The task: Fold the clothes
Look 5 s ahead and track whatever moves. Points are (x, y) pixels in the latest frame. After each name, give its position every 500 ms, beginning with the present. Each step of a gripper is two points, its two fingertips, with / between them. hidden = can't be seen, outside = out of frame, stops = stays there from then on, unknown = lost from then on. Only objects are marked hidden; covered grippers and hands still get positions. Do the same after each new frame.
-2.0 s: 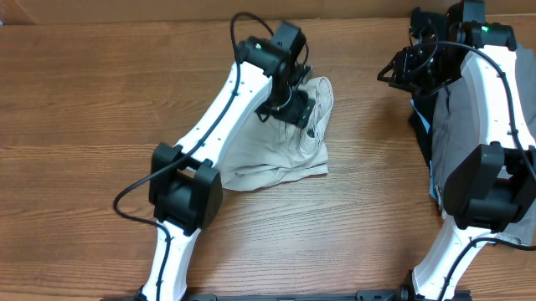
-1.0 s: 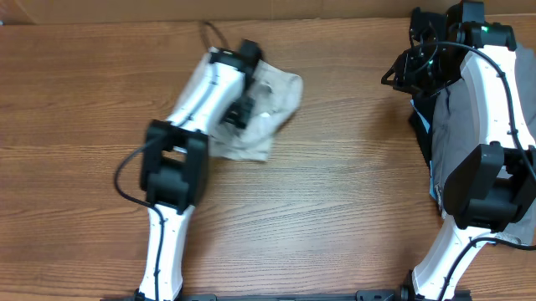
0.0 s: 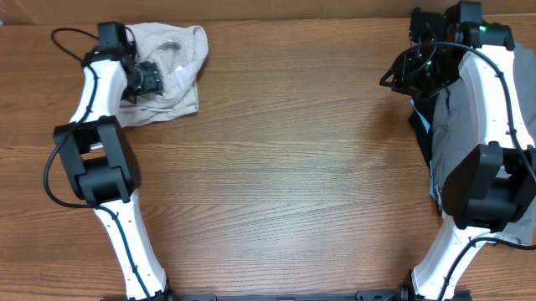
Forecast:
folded beige shorts: (151, 74) (122, 73) (122, 73) (122, 73) (122, 73) (122, 73) (122, 73) (122, 73) (121, 69) stops
robot's left gripper: (129, 92)/(154, 84) (101, 90)/(133, 81) (91, 57)/(131, 47) (138, 40)/(180, 33) (142, 30)/(189, 26) (129, 76)/(173, 73) (124, 92)/(161, 86) (113, 115)/(147, 107) (110, 104)/(146, 99) (97, 111)/(135, 106) (85, 113)/(124, 107)
robot's right gripper: (380, 83)/(391, 87) (378, 83)/(389, 88) (368, 71)/(399, 85) (371, 66)/(401, 83) (396, 82)/(437, 98) stops

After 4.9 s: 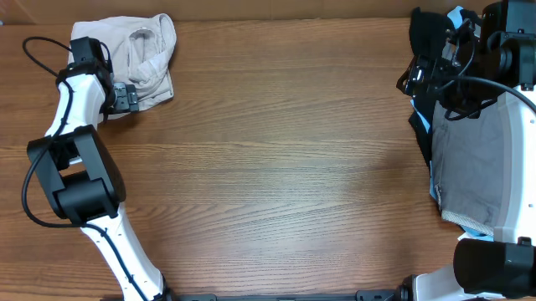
robot's left gripper: (89, 112)/(127, 106) (81, 116)/(119, 108) (108, 111)/(146, 105) (92, 64)/(141, 60) stops
robot's right gripper: (398, 85)/(439, 100) (398, 84)/(439, 99) (400, 77)/(441, 92) (426, 82)/(477, 94) (435, 104)/(490, 115) (417, 72)/(472, 73) (395, 128)/(445, 119) (379, 166)/(422, 159) (376, 172)/(417, 168) stops

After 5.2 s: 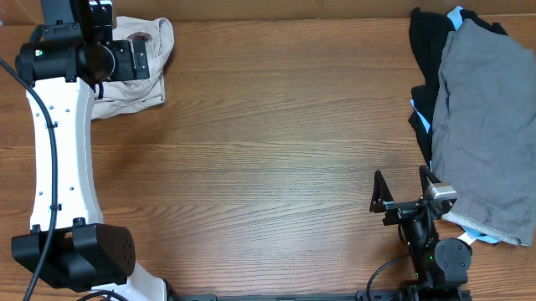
robot's left gripper: (93, 66)/(142, 61) (93, 66)/(142, 61) (93, 116)/(144, 111) (100, 161)/(153, 156) (146, 162)/(192, 166) (146, 173)/(191, 176) stops

